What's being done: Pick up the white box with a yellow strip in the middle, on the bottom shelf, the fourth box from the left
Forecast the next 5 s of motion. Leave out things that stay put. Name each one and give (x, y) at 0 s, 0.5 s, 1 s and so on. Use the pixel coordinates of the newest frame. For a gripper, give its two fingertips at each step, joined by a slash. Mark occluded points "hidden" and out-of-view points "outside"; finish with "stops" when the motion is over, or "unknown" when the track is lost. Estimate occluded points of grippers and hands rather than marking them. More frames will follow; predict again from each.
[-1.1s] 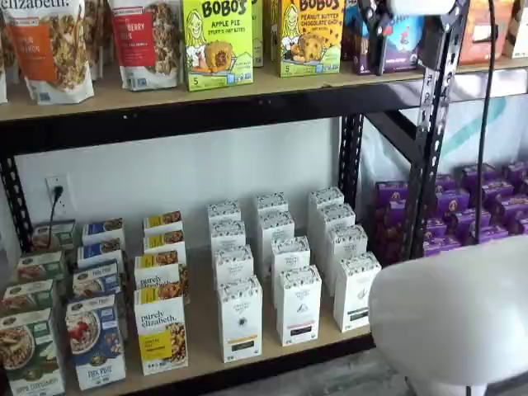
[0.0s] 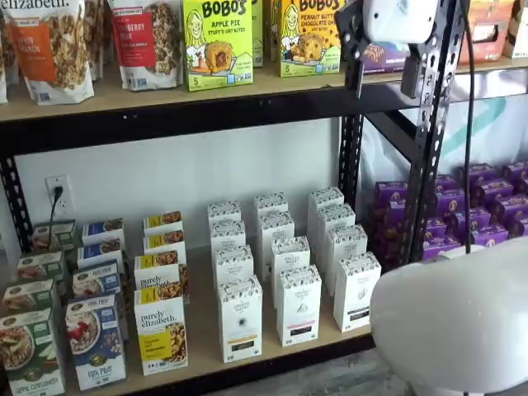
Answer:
gripper: (354, 90)/(405, 91) (337, 112)/(386, 110) (319, 140)/(366, 137) (298, 163)/(343, 160) (273, 185)/(317, 181) (264, 199)/(305, 195) (260, 217)/(300, 212) (258, 234)/(295, 228) (257, 246)/(293, 241) (256, 256)/(290, 251) (254, 263)/(288, 257)

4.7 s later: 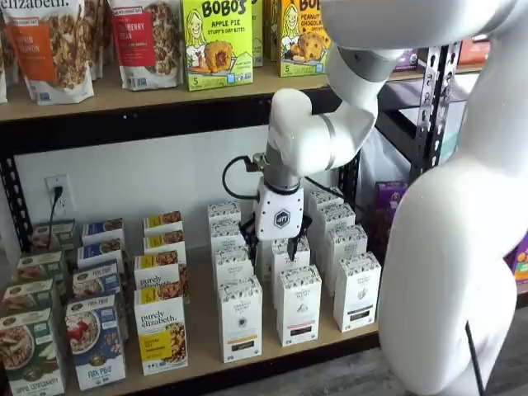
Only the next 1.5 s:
gripper: (255, 259)/(290, 253) (253, 266)/(286, 260) (249, 271)/(282, 265) (248, 271)/(279, 265)

